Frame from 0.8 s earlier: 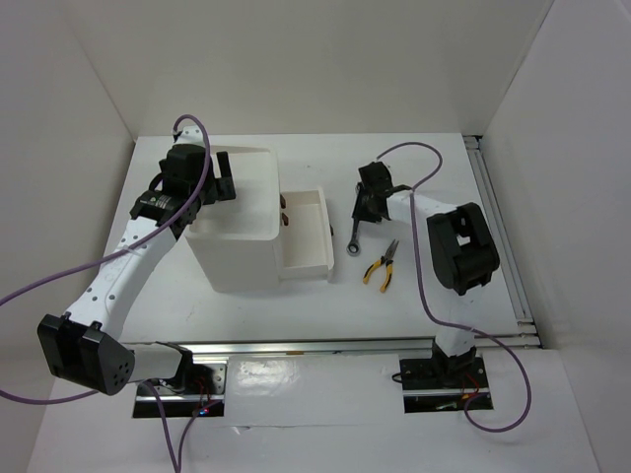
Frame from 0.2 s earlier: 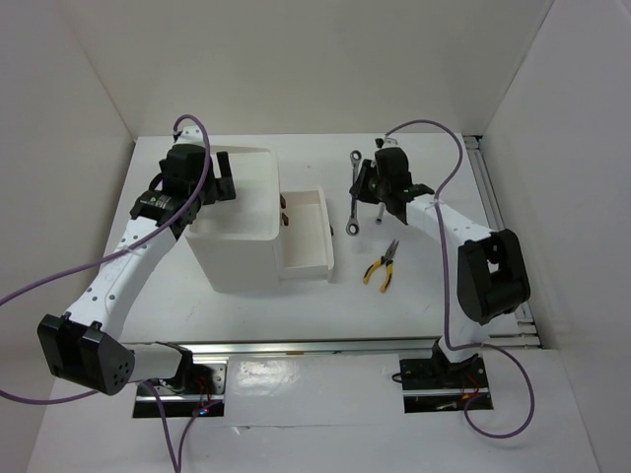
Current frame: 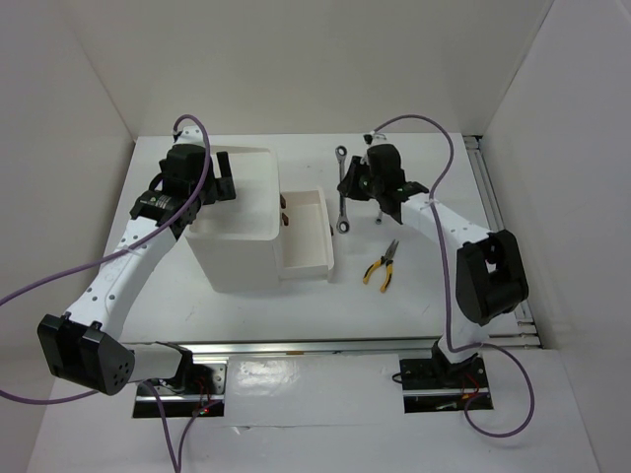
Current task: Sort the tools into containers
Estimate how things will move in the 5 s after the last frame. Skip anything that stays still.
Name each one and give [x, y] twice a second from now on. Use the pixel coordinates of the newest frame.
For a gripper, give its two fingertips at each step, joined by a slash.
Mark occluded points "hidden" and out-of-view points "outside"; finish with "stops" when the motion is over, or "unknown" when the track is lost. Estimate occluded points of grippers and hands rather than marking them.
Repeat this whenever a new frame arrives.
large silver wrench: [342, 189] [306, 200] [300, 218] [304, 233] [305, 237] [305, 237] [307, 237] stops
small silver wrench: [383, 205] [383, 205] [383, 205] [383, 205] [383, 205] [383, 205] [381, 204] [381, 204] [378, 205] [338, 199] [321, 218]
robot's right gripper: [338, 187]/[343, 188] [303, 197]/[308, 196] [297, 217]/[302, 215] [295, 221]/[315, 214] [349, 182]/[376, 184] [369, 203]/[391, 206] [380, 206]/[382, 207] [380, 207]/[383, 207] [378, 208]/[381, 209] [345, 182]/[347, 182] [315, 223]/[326, 222]

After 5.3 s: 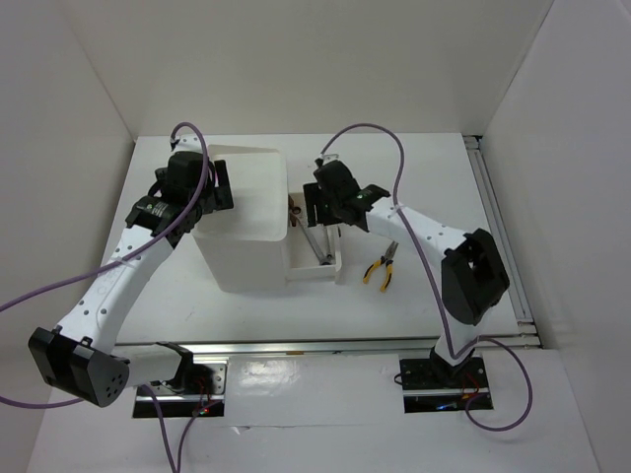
yellow-handled pliers: [383, 266] [383, 266] [383, 266] [383, 266] [383, 266] [382, 265] [379, 253] [373, 218] [277, 153] [243, 193] [245, 202]
white drawer: [314, 236] [314, 236] [278, 236] [268, 236] stops
robot's left gripper: [184, 198]/[221, 193] [183, 198]/[220, 193] [185, 198]/[222, 193] [187, 198]/[224, 193] [187, 198]/[224, 193] [189, 198]/[226, 193] [187, 199]/[224, 195] [146, 181]/[187, 170] [105, 240]/[140, 213] [108, 248]/[144, 222] [113, 246]/[150, 222]
robot's right gripper: [311, 217]/[332, 214] [366, 220]/[366, 220] [304, 242]/[304, 242] [318, 243]/[321, 244] [365, 240]/[382, 244] [370, 268]/[385, 271] [369, 261]/[372, 262] [372, 223]/[375, 223] [265, 161]/[268, 160] [231, 201]/[243, 197] [244, 167]/[284, 160]

